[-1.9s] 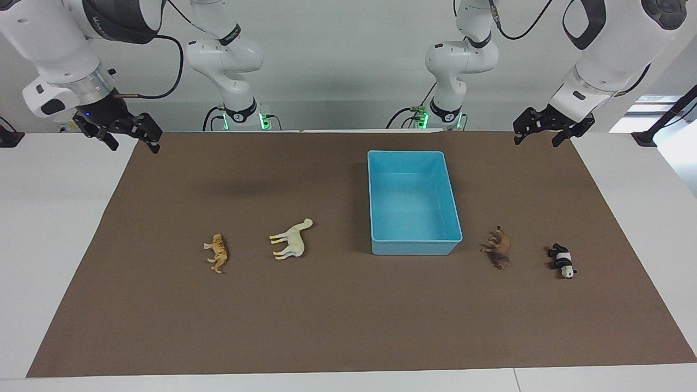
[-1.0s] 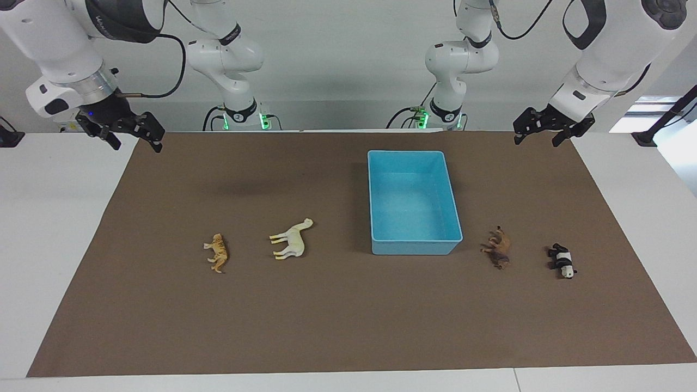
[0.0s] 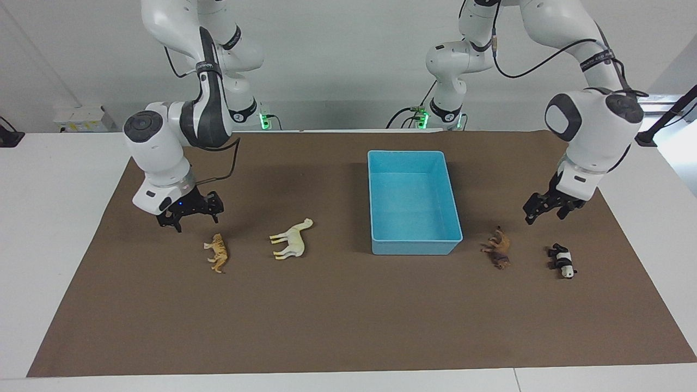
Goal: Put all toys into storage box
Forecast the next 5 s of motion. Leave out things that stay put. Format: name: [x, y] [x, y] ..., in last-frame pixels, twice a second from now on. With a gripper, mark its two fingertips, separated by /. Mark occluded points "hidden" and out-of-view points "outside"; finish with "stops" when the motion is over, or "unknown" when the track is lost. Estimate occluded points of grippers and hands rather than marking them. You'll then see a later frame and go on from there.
orange toy tiger: [218, 253] [218, 253] [218, 253] [218, 253] [219, 253] [216, 254] [194, 237] [255, 210] [338, 184] [382, 182] [402, 206]
brown toy lion: [498, 247] [498, 247] [498, 247] [498, 247] [499, 247] [505, 236] [434, 194] [401, 200] [383, 205] stops
robot's left gripper: [532, 221]/[561, 216] [504, 243]/[534, 240] [495, 256]/[524, 254] [496, 259]/[525, 257] [500, 264]/[513, 262] [504, 253]/[516, 250] [432, 212]/[444, 206] [442, 213]/[469, 200] [558, 230]/[588, 220] [567, 253]/[597, 244] [567, 272]/[595, 263]
robot's right gripper: [180, 230]/[214, 222] [189, 251]/[221, 240] [201, 254]/[231, 242] [203, 256]/[230, 244] [215, 256]/[226, 251] [213, 257]/[223, 252] [192, 238]/[205, 234] [213, 219]/[227, 216] [345, 180]/[357, 179] [399, 193]/[411, 193] [400, 187]/[421, 187]

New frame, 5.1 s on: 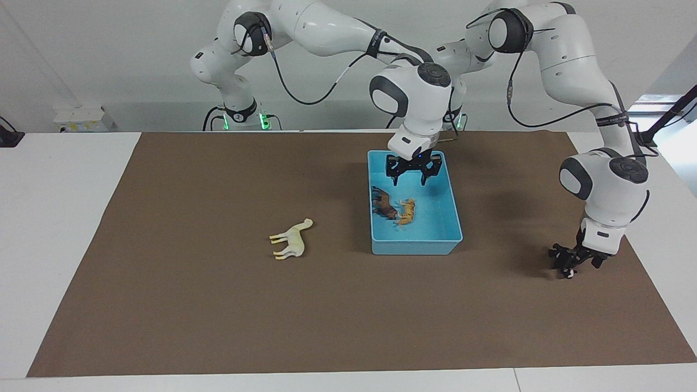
cream toy horse: [292, 240] [292, 240] [292, 240] [292, 240] [292, 240] [291, 242] [293, 240] [368, 203] [403, 194] [406, 213] [407, 215]
black and white toy panda: [563, 261] [563, 261] [563, 261] [561, 253] [520, 223] [436, 230] [413, 236] stops
robot's left gripper: [569, 275]/[598, 266] [568, 280]/[596, 271] [567, 280]/[579, 276] [565, 272]/[573, 269] [497, 236]/[504, 231] [418, 226]/[437, 213] [438, 212]/[462, 197] [471, 179]/[500, 169] [477, 166]/[508, 158] [512, 159]/[543, 155] [508, 162]/[540, 161]
robot's right gripper: [393, 184]/[420, 185] [334, 195]/[369, 199] [285, 233]/[318, 234] [274, 240]/[305, 238] [278, 245]/[308, 242] [285, 249]/[304, 247] [298, 239]/[312, 238] [370, 202]/[385, 201] [407, 199]/[420, 197] [403, 201]/[423, 198] [388, 202]/[420, 200]

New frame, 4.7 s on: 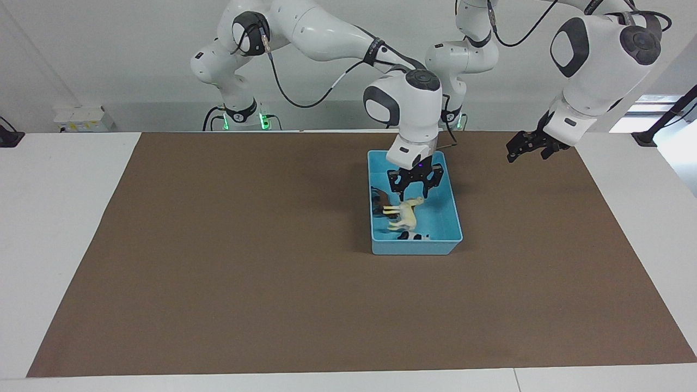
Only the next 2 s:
robot's right gripper: [398, 199]/[428, 195] [360, 208]/[397, 208] [226, 225]/[268, 224] [161, 216]/[202, 216] [122, 178]/[162, 177]

